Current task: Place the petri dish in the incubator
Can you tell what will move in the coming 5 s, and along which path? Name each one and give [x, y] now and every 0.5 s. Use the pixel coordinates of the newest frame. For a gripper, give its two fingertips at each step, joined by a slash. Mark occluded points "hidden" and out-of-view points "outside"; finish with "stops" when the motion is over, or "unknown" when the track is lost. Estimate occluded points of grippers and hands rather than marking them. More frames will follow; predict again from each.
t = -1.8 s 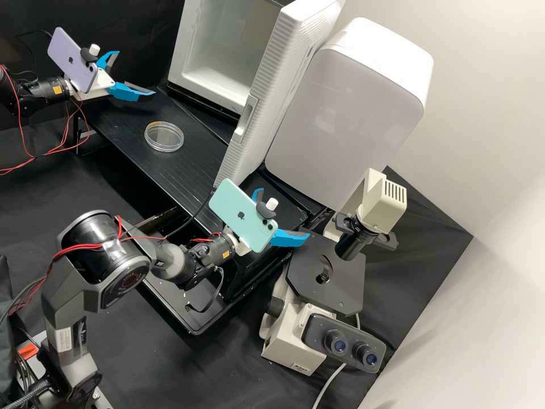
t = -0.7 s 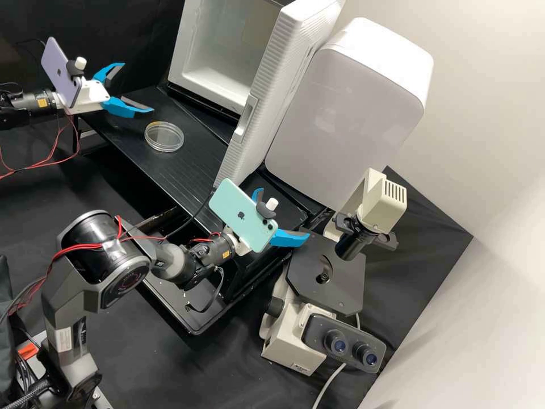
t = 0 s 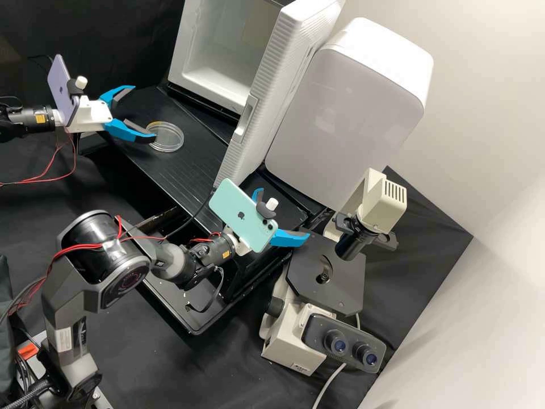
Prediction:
left gripper: [135, 87]/[157, 136] [141, 108]/[158, 154] [142, 113]/[163, 156] [143, 113]/[164, 155] [150, 116]/[170, 159] [154, 116]/[173, 159] [157, 113]/[176, 158] stops

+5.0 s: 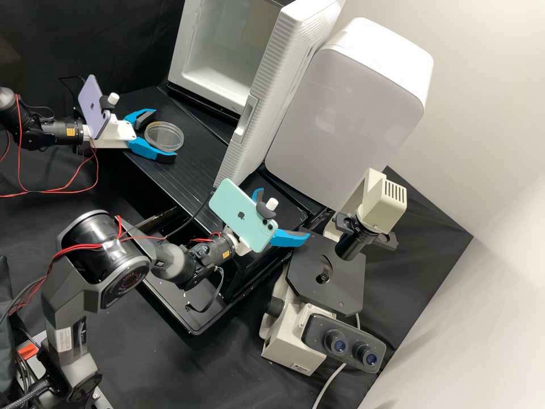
clear petri dish: [164, 136] [164, 136] [164, 136] [164, 136] [164, 136] [160, 132] [156, 125] [156, 110] [161, 98] [187, 93] [209, 82]
left gripper: [156, 110]/[176, 154] [155, 110]/[176, 154] [155, 110]/[176, 154] [161, 114]/[177, 151] [163, 116]/[177, 150] [159, 112]/[174, 145] [154, 105]/[170, 138] [154, 90]/[170, 123] [158, 77]/[175, 110] [184, 73]/[202, 106] [204, 63]/[227, 93]

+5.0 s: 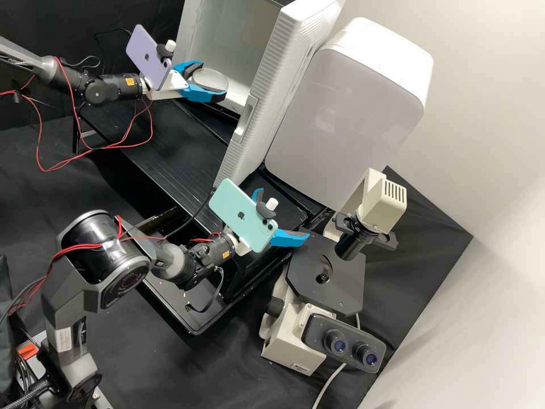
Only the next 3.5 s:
clear petri dish: [209, 82] [220, 73] [226, 78] [231, 83] stops
left gripper: [204, 63]/[227, 93] [211, 55]/[238, 84] [218, 62]/[245, 90] [223, 67]/[251, 94] [222, 65]/[252, 92] [221, 63]/[253, 91] [211, 59]/[244, 88] [212, 64]/[245, 100]

